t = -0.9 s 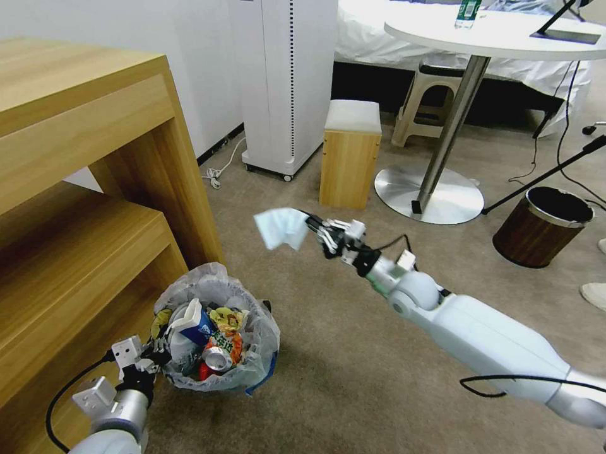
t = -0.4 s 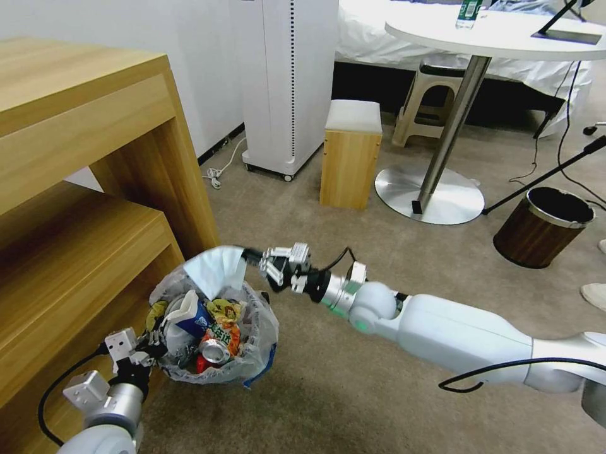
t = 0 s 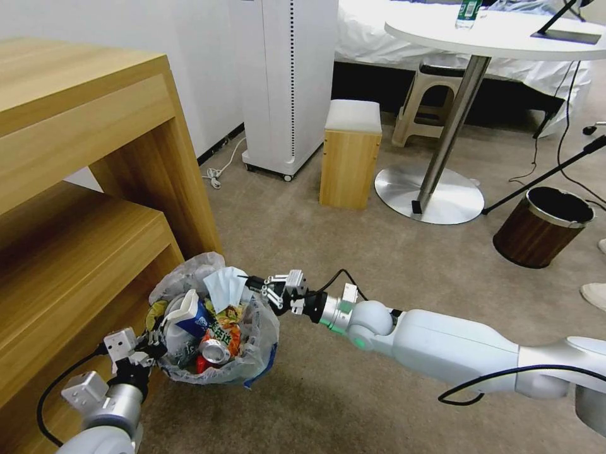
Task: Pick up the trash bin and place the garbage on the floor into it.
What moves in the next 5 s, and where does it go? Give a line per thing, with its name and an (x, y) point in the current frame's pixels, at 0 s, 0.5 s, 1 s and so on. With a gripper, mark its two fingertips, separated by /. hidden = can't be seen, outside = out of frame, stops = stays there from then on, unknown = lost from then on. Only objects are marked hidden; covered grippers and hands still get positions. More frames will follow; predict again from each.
light blue face mask: (225, 288) (223, 291) (221, 299) (220, 297) (216, 294) (214, 299) (215, 312) (215, 320) (215, 329) stops
trash bin with plastic liner: (214, 321) (215, 321) (215, 322) (215, 321) (213, 320) (213, 328) (214, 344) (214, 354) (214, 365) stops
robot's left gripper: (161, 319)/(163, 318) (162, 318)/(163, 318) (164, 316)/(166, 316) (162, 316)/(163, 316) (162, 315)/(163, 315) (159, 319)/(160, 318) (162, 345)/(164, 344) (165, 363)/(167, 362) (165, 366)/(168, 365) (147, 359)/(174, 352) (137, 343)/(177, 335)
robot's right gripper: (240, 279)/(240, 280) (220, 292)/(219, 292) (211, 305)/(211, 305) (224, 294)/(216, 310) (241, 288)/(226, 321) (259, 219)/(237, 243) (379, 152)/(347, 164) (439, 164)/(400, 170) (444, 172)/(404, 177) (438, 173)/(398, 178) (456, 181)/(416, 181)

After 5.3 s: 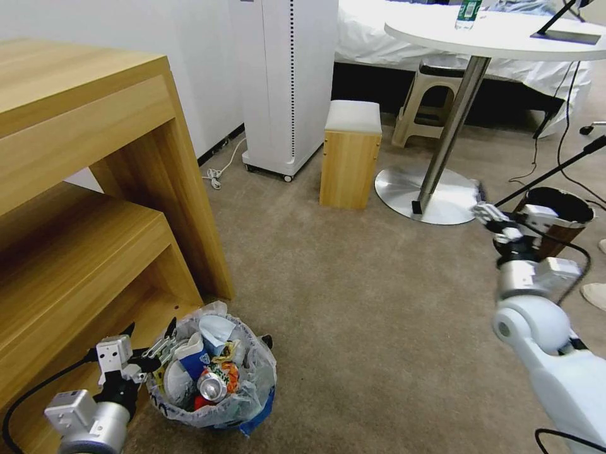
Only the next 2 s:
robot's right gripper: (528, 190)/(480, 182) (554, 244)/(501, 233) (522, 293)/(473, 284) (525, 268)/(474, 260) (523, 267)/(472, 259)

